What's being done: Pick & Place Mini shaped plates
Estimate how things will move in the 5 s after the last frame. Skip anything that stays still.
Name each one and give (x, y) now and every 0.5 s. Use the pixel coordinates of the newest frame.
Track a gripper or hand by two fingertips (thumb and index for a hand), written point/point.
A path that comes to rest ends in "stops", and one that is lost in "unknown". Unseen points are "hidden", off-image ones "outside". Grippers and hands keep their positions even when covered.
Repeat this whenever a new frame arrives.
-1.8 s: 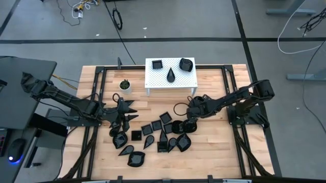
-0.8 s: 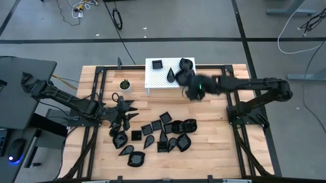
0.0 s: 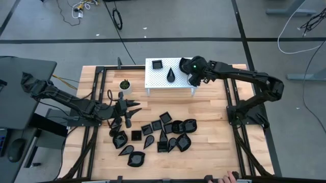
black square plate: (137, 135) (137, 135) (137, 135) (137, 135) (137, 135) (137, 135) (136, 136) (135, 137) (144, 109) (157, 66) (157, 64)
robot's left gripper: (141, 104)/(142, 108) (141, 104)/(142, 108) (140, 104)/(142, 108) (147, 107)/(149, 111) (144, 136)/(145, 137) (138, 141)/(138, 146) (139, 140)/(139, 142) (137, 139)/(137, 140) (147, 109)/(147, 109) (161, 64)/(161, 64) (160, 64)/(160, 64)
robot's right gripper: (192, 71)/(191, 71) (189, 67)/(188, 65) (184, 74)/(184, 67) (176, 123)/(175, 118) (174, 118)/(174, 115) (174, 117)/(174, 115) (174, 117)/(174, 115) (174, 117)/(174, 115) (185, 120)/(185, 119) (184, 116)/(184, 114) (184, 115)/(184, 113)

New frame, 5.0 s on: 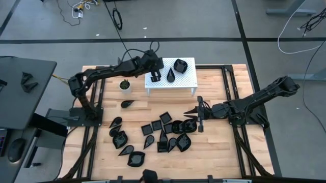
robot's left gripper: (160, 64)/(160, 64) (159, 63)/(159, 63) (159, 64)/(159, 64) (159, 62)/(160, 66) (152, 77)/(154, 81) (152, 115)/(153, 118) (157, 113)/(158, 115) stops
robot's right gripper: (184, 115)/(184, 113) (184, 115)/(184, 113) (184, 115)/(184, 113) (184, 115)/(184, 113) (183, 115)/(183, 114) (181, 125)/(181, 122) (190, 132)/(189, 126) (197, 126)/(196, 121) (191, 134)/(190, 131) (188, 135)/(187, 132) (190, 133)/(190, 133)

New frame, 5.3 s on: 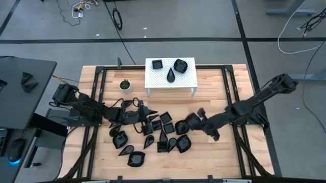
black leaf-shaped plate: (193, 121) (188, 100) (184, 78) (181, 65) stops
hand on the right: outside outside outside (210, 179)/(217, 178) (215, 182)/(224, 179) outside (206, 179)/(213, 174) (211, 179)/(218, 174) outside outside outside
robot's right gripper: (195, 128)/(195, 128) (186, 83)/(186, 83) (179, 74)/(179, 74) (182, 71)/(182, 69) (188, 65)/(189, 61) (182, 65)/(182, 65) (186, 59)/(186, 59) (193, 58)/(193, 58) (189, 61)/(189, 61) (184, 59)/(184, 59) (181, 68)/(181, 67)

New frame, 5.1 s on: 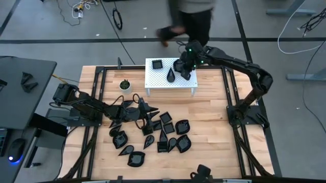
black leaf-shaped plate: (180, 66) (181, 66) (183, 65) (184, 65) (184, 65) (191, 65) (189, 65) (186, 65) stops
black leaf-shaped plate: (180, 66) (181, 66) (183, 66) (184, 66) (184, 66) (191, 65) (189, 65) (186, 65) stops
black leaf-shaped plate: (180, 65) (182, 65) (183, 65) (184, 65) (184, 65) (191, 64) (189, 64) (186, 64) stops
robot's right gripper: (181, 69)/(182, 69) (187, 68)/(187, 68) (186, 59)/(186, 59) (188, 68)/(188, 67) (187, 67)/(187, 66) (192, 58)/(192, 58) (189, 66)/(190, 65) (180, 64)/(180, 64) (182, 67)/(183, 67) (178, 65)/(178, 64) (174, 97)/(174, 97)

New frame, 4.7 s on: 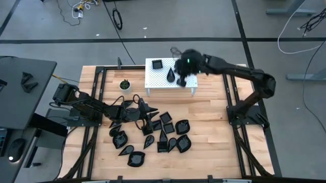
robot's left gripper: (158, 110)/(159, 112) (158, 111)/(159, 114) (158, 110)/(159, 113) (159, 112)/(160, 115) (159, 114)/(159, 115) (162, 108)/(164, 111) (147, 116)/(152, 119) (123, 108)/(126, 109) (119, 103)/(120, 104) (134, 113)/(134, 113) (131, 109)/(131, 109)
robot's right gripper: (174, 74)/(174, 74) (179, 116)/(179, 115) (183, 120)/(183, 120) stops

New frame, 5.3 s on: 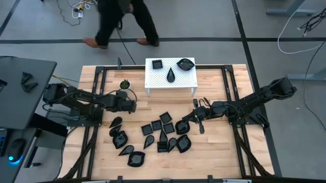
black teardrop-shaped plate: hidden hidden hidden hidden (132, 111) (132, 111) (131, 111) (131, 110) (133, 111) (139, 109) (150, 103)
robot's left gripper: (124, 103)/(127, 103) (122, 102)/(126, 103) (130, 110)/(131, 111) (129, 115)/(131, 116) (124, 110)/(128, 112) (126, 110)/(130, 112) (127, 110)/(129, 110) (128, 110)/(129, 111) (131, 111)/(132, 112) (134, 110)/(134, 110) (149, 102)/(149, 102)

